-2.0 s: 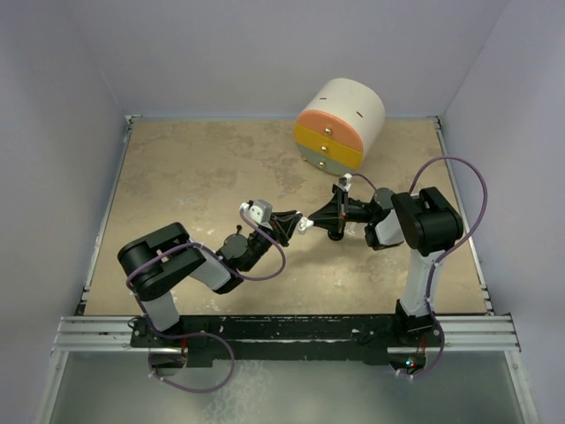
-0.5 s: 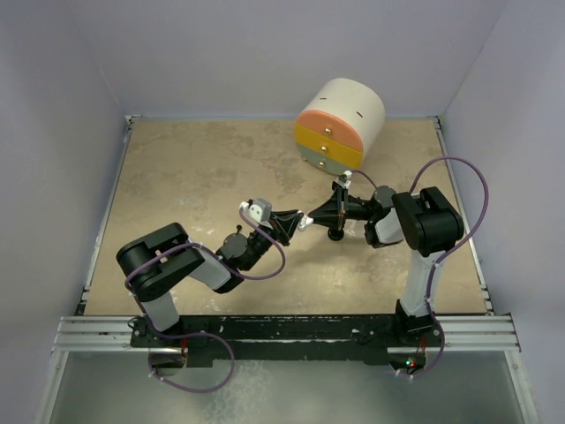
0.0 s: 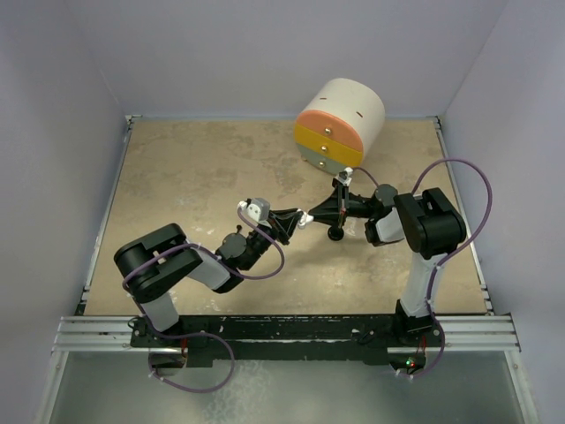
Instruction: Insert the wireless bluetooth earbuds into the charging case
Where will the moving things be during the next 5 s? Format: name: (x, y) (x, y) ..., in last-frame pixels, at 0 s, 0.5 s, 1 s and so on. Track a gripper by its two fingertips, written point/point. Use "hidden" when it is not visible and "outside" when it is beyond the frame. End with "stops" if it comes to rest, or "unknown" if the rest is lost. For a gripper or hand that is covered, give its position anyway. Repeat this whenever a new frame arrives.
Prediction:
white charging case: (305, 220) (305, 219) (304, 217) (304, 216) (304, 216) (304, 216) (304, 216) (304, 216) (304, 218) (303, 207) (303, 206)
robot's left gripper: (300, 209)/(302, 211) (299, 209)/(302, 211) (296, 209)/(304, 213) (274, 191)/(291, 197) (270, 196)/(293, 200) (266, 202)/(291, 207) (270, 208)/(295, 215) (273, 207)/(298, 214) (271, 205)/(295, 212) (273, 216)/(297, 225) (283, 214)/(308, 225)
robot's right gripper: (308, 215)/(308, 216) (308, 213)/(308, 215) (308, 213)/(308, 214) (308, 212)/(308, 214) (308, 212)/(308, 214) (308, 212)/(308, 214) (308, 212)/(308, 214) (308, 213)/(308, 215) (309, 214)/(308, 216) (307, 203)/(306, 205) (307, 200)/(306, 202)

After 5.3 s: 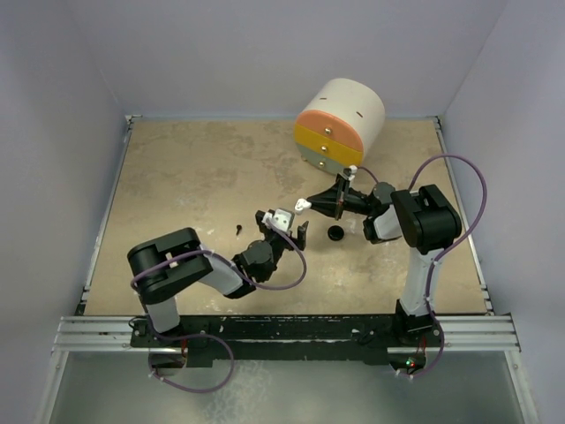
white charging case: (303, 206) (302, 207) (303, 207) (300, 196) (303, 193) (307, 194) (312, 188) (318, 190) (320, 194) stops
robot's left gripper: (282, 210)/(308, 221) (278, 200)/(304, 209) (244, 197)/(272, 200) (238, 195)/(267, 191) (238, 208)/(267, 205) (239, 208)/(267, 206) (245, 214)/(272, 213) (250, 215)/(278, 214) (252, 216)/(279, 215) stops
robot's right gripper: (307, 202)/(306, 203) (308, 205)/(307, 207) (308, 206)/(308, 208) (303, 190)/(303, 191) (308, 198)/(308, 200) (312, 195)/(312, 196) (318, 187)/(318, 188) (323, 190)/(324, 191) (327, 195)/(328, 198) (333, 186)/(336, 195) (341, 189)/(352, 202)

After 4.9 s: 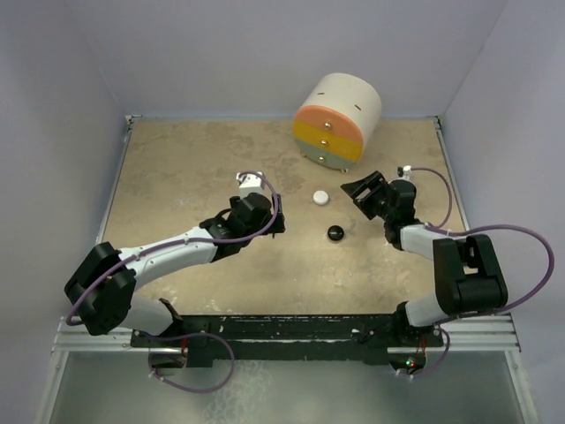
black charging case: (335, 233) (334, 233) (317, 240) (288, 256) (288, 256) (288, 257) hidden hidden hidden (271, 244) (267, 238)
robot's left gripper: (256, 218)/(282, 217) (257, 219)/(283, 218) (253, 219)/(280, 218) (240, 224)/(267, 222) (243, 233)/(268, 233) (242, 235)/(267, 233) (241, 235)/(266, 233) (241, 236)/(266, 234) (254, 235)/(272, 230) (254, 237)/(262, 231) (259, 235)/(264, 231)
robot's right gripper: (342, 187)/(353, 200) (330, 213)/(344, 225) (299, 224)/(315, 233) (273, 238)/(290, 244) (285, 231)/(305, 233) (282, 261)/(305, 255) (280, 259)/(299, 251) (283, 260)/(295, 255) (276, 253)/(288, 247) (268, 245)/(279, 238) (262, 240)/(273, 233)

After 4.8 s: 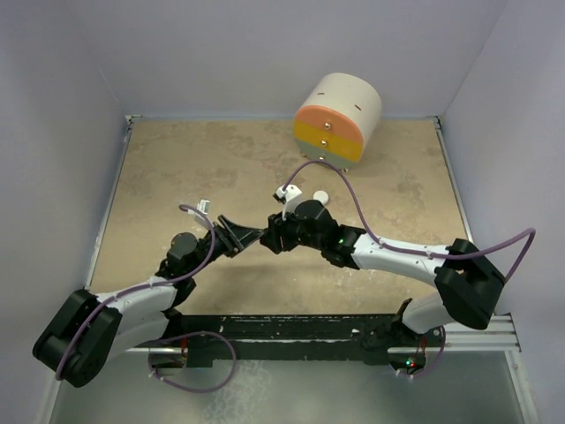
black charging case: (267, 238) (267, 238) (267, 238) (267, 232) (267, 227) (264, 226) (249, 214) (230, 203) (220, 202) (216, 202) (214, 202)
robot's left gripper: (257, 235)/(263, 231) (261, 235)/(265, 232) (263, 233)/(264, 232) (261, 228)/(263, 227) (261, 223)/(263, 222) (261, 222)/(263, 220) (248, 210)/(249, 209) (222, 197)/(222, 195) (214, 200)/(214, 198) (210, 199)/(210, 197) (207, 199)/(207, 197)
robot's right gripper: (263, 240)/(273, 233) (261, 241)/(272, 234) (262, 239)/(272, 232) (269, 223)/(286, 213) (275, 222)/(293, 213) (272, 228)/(290, 220) (269, 230)/(287, 223) (255, 218)/(268, 213) (244, 221)/(254, 217) (237, 231)/(247, 227) (233, 231)/(243, 227)

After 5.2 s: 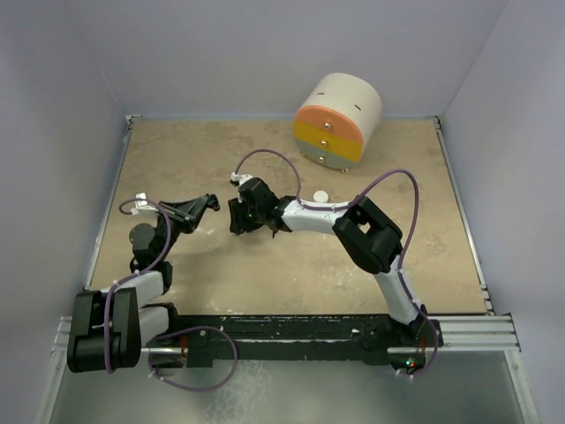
black charging case: (213, 202) (212, 203) (212, 203) (214, 202) (222, 199) (236, 195) (244, 194) (249, 197) (252, 197) (255, 192) (259, 188)
black earbud: hidden hidden (237, 232) (242, 226) (250, 213) (255, 194) (259, 181) stops
robot's left gripper: (207, 200)/(206, 198) (206, 201)/(205, 198) (205, 200)/(205, 198) (208, 202)/(208, 200) (214, 197)/(213, 194) (231, 190)/(230, 187) (238, 189)/(237, 186) (244, 192)/(244, 189) (247, 192)/(247, 188) (250, 187)/(250, 184) (254, 183)/(254, 180)
robot's right gripper: (232, 230)/(241, 227) (232, 231)/(240, 228) (235, 230)/(238, 229) (239, 229)/(241, 228) (252, 205)/(253, 205) (257, 187)/(259, 186) (259, 175)/(260, 174) stops

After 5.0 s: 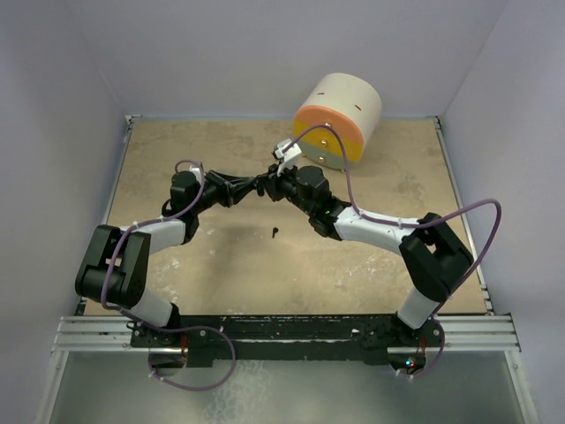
robot's left gripper: (254, 183)/(254, 180) (254, 183)/(254, 179) (254, 183)/(254, 179) (255, 181)/(255, 177) (258, 178)/(258, 174) (259, 170)/(259, 168) (259, 175)/(259, 172) (260, 180)/(260, 177) (263, 178)/(264, 176) stops
robot's right gripper: (260, 177)/(261, 176) (260, 178)/(262, 177) (260, 180)/(262, 179) (261, 181)/(263, 180) (264, 183)/(267, 181) (269, 179)/(274, 178) (276, 175)/(282, 173) (273, 173)/(279, 172) (270, 177)/(275, 175) stops

